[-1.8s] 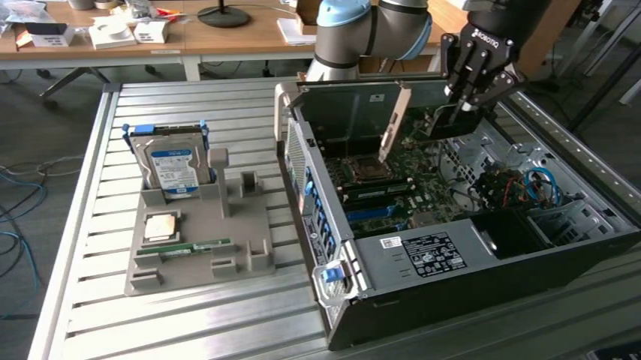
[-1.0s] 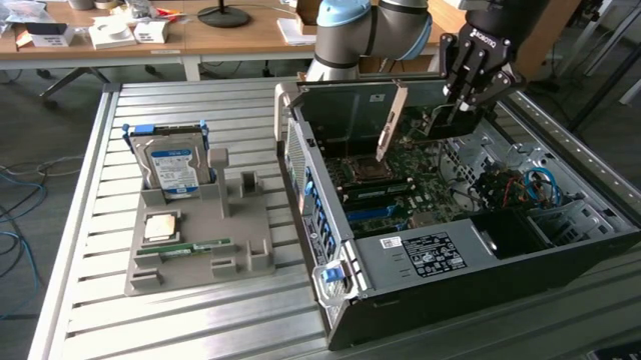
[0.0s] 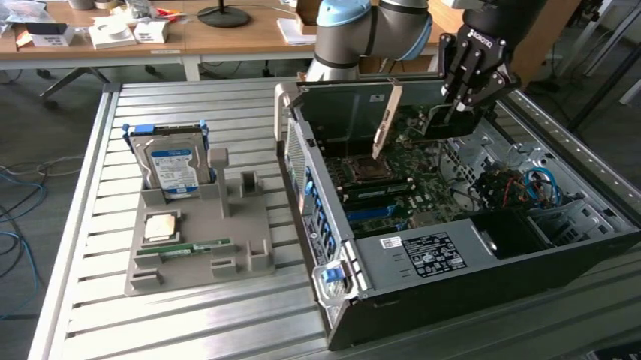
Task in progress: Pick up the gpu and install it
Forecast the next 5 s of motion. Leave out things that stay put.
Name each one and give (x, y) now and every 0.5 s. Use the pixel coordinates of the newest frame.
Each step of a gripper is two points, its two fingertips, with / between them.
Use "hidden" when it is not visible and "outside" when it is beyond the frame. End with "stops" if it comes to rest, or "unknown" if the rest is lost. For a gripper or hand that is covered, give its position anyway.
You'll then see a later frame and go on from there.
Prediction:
graphics card with metal bracket: (433, 120) (431, 120) (430, 121) (429, 123) (427, 125) (426, 127) (424, 129) (422, 130) (422, 131) (420, 135) (418, 138)
gripper: (444, 112)/(450, 119) (443, 111)/(450, 118) (443, 111)/(449, 118) (443, 111)/(449, 118) (441, 113)/(447, 120) (437, 116)/(443, 123) (435, 119)/(441, 126) (435, 119)/(440, 126) (434, 121)/(439, 128) (431, 125)/(437, 132) (429, 129)/(434, 136)

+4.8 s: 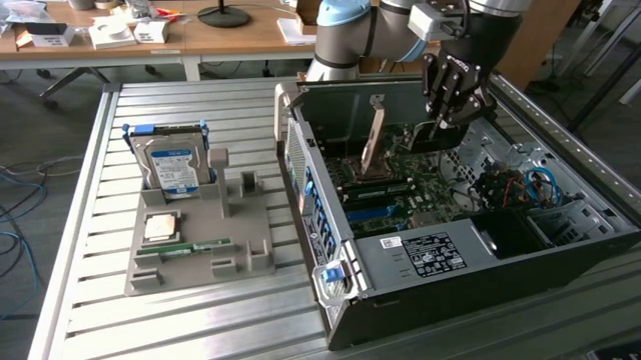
graphics card with metal bracket: (419, 137) (418, 140) (418, 140) (417, 142) (416, 145) (414, 147) (413, 149) (413, 150) stops
gripper: (430, 128)/(435, 135) (428, 130)/(434, 137) (428, 130)/(433, 137) (427, 132)/(433, 139) (426, 135)/(432, 142) (425, 137)/(431, 144) (424, 139)/(429, 146) (423, 141)/(428, 148) stops

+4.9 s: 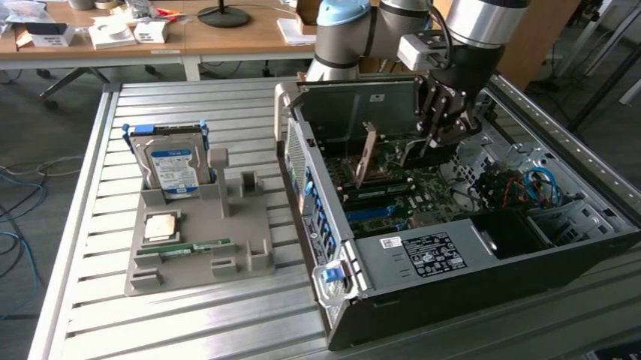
graphics card with metal bracket: (411, 153) (410, 155) (408, 156) (407, 157) (407, 158) (405, 159) (405, 160) (404, 162) (401, 164) stops
gripper: (421, 145)/(426, 152) (420, 146)/(425, 153) (420, 147)/(425, 154) (419, 148)/(424, 155) (418, 150)/(423, 157) (417, 152)/(421, 159) (416, 152)/(421, 160) (414, 154)/(419, 161) (413, 155)/(418, 162) stops

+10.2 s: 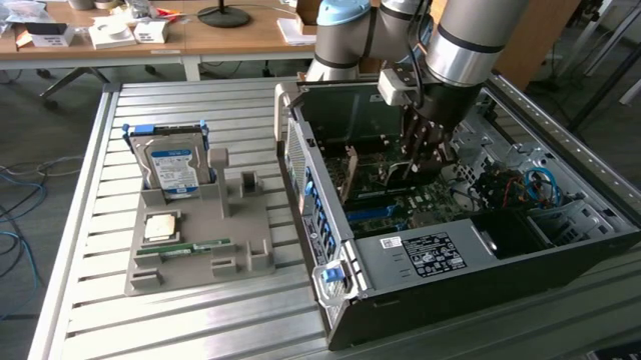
graphics card with metal bracket: (393, 174) (392, 174) (390, 174) (389, 175) (387, 179) (386, 183) (384, 184) stops
gripper: (406, 167)/(410, 174) (405, 167)/(409, 174) (403, 167)/(407, 175) (402, 169)/(406, 176) (400, 172)/(404, 179) (398, 175)/(402, 183) (397, 176)/(401, 184) (395, 177)/(399, 185) stops

